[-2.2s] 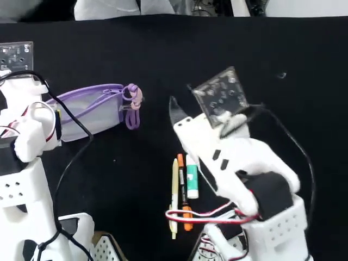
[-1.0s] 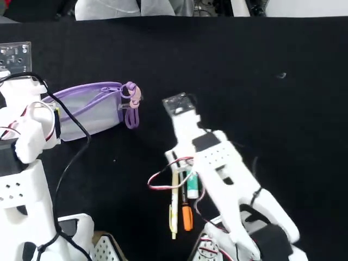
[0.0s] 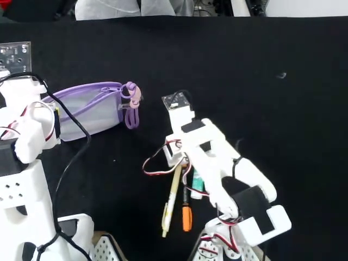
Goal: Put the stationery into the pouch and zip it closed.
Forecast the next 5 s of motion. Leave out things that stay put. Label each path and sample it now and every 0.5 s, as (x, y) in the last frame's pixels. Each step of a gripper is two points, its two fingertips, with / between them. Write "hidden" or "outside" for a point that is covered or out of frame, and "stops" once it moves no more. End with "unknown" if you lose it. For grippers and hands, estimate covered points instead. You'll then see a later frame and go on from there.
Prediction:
purple mesh zipper pouch: (87, 110) (87, 110) (87, 110) (94, 109) (99, 108) stops
orange and black marker: (185, 193) (197, 179) (200, 142) (192, 99) (168, 85) (145, 82) (130, 78) (131, 78) (129, 85) (119, 92) hidden
green and white glue stick: (198, 177) (207, 176) (211, 174) (212, 174) hidden hidden (212, 174) hidden hidden (212, 174) (212, 174)
left gripper: (47, 105)/(52, 102) (47, 105)/(51, 102) (47, 105)/(51, 102) (56, 104)/(60, 101) (64, 102)/(68, 100) stops
right gripper: (180, 165)/(189, 163) (190, 152)/(199, 150) (196, 115)/(204, 114) (189, 67)/(199, 64) (171, 67)/(182, 61) (154, 75)/(164, 68) (139, 69)/(149, 63) (145, 70)/(155, 64) (144, 74)/(153, 67) (127, 70)/(138, 65) (157, 69)/(178, 58)

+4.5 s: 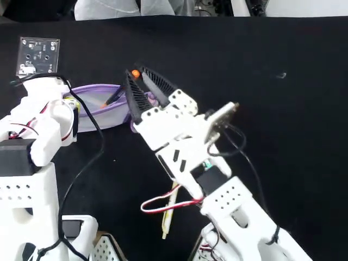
right gripper: (127, 70)/(138, 65) (157, 69)/(178, 58) (175, 79)/(200, 67) (175, 108)/(197, 100) (174, 136)/(194, 133) (173, 162)/(191, 161) (172, 165)/(188, 165) (172, 162)/(184, 161) (172, 153)/(185, 153) (172, 162)/(187, 162) (170, 165)/(179, 165)

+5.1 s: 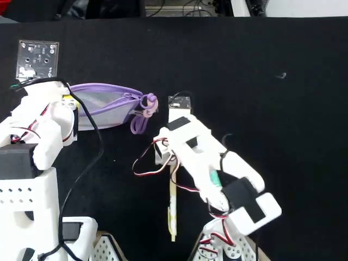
purple mesh zipper pouch: (99, 107) (99, 107) (99, 107) (99, 107) (99, 106) (99, 106) (99, 105) (99, 105) (99, 105) (104, 106) (124, 111)
yellow pen: (172, 202) (172, 202) (170, 163) (165, 111) (158, 85) (151, 82) (144, 79) (141, 77) (136, 81) (147, 84) (181, 76)
left gripper: (65, 101)/(69, 98) (65, 101)/(69, 98) (65, 101)/(69, 98) (65, 101)/(69, 98) (65, 100)/(69, 97) (65, 99)/(69, 97) (65, 99)/(69, 96) (65, 99)/(69, 96) (65, 99)/(69, 97) (68, 100)/(73, 97) (87, 103)/(91, 101)
right gripper: (170, 166)/(177, 166) (169, 165)/(176, 165) (172, 131)/(179, 131) (176, 85)/(182, 84) (174, 54)/(180, 51) (167, 38)/(174, 36) (161, 23)/(169, 20) (156, 20)/(164, 16) (146, 23)/(154, 19) (150, 19)/(159, 15) (197, 8)/(207, 4)

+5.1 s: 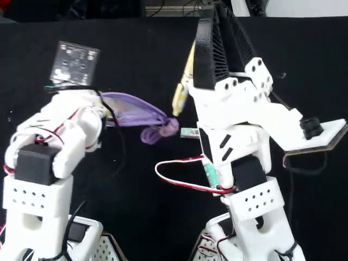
purple mesh zipper pouch: (128, 111) (129, 112) (130, 112) (91, 105) (89, 105) stops
yellow pen: (188, 74) (209, 88) (231, 101) (231, 128) (243, 142) (255, 156) (265, 167) (265, 167) (265, 167) (264, 163) (263, 149)
left gripper: (90, 104)/(95, 102) (93, 104)/(97, 102) (96, 104)/(100, 102) (51, 99)/(55, 97) (48, 99)/(52, 96) (45, 99)/(49, 96) (43, 99)/(48, 96) (44, 99)/(49, 96) stops
right gripper: (207, 5)/(216, 2) (234, 21)/(243, 18) (261, 36)/(270, 35) (223, 73)/(235, 73) (235, 102)/(246, 99) (247, 131)/(258, 124) (258, 155)/(267, 146) (262, 163)/(268, 152) (266, 170)/(268, 158) (265, 166)/(268, 159) (263, 153)/(268, 147)

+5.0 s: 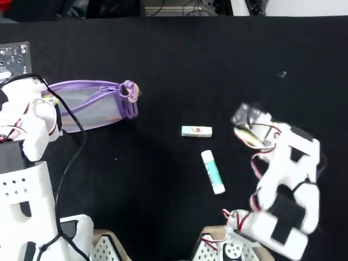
yellow pen: (263, 149) hidden (192, 35) (142, 41) (120, 50) (104, 61) (88, 71) hidden hidden hidden hidden
right gripper: (263, 153)/(268, 147) (237, 90)/(244, 86) (185, 47)/(196, 44) (132, 53)/(145, 45) (109, 60)/(123, 52) (94, 69)/(108, 61) (80, 77)/(92, 69) (79, 79)/(95, 66) (108, 82)/(128, 67) (177, 86)/(199, 77) (199, 122)/(216, 107)

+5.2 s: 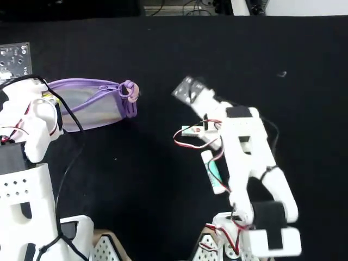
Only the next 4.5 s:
eraser in pastel sleeve: (197, 132) (197, 132) (194, 114) (190, 97) (164, 74) (121, 58) (95, 63) (92, 70) (87, 77) (91, 89)
right gripper: (200, 138)/(214, 119) (196, 140)/(205, 121) (192, 121)/(199, 106) (187, 103)/(193, 90) (156, 77)/(165, 66) (110, 58)/(123, 48) (84, 61)/(99, 51) (82, 69)/(100, 60) (76, 76)/(93, 68) (76, 76)/(105, 62)

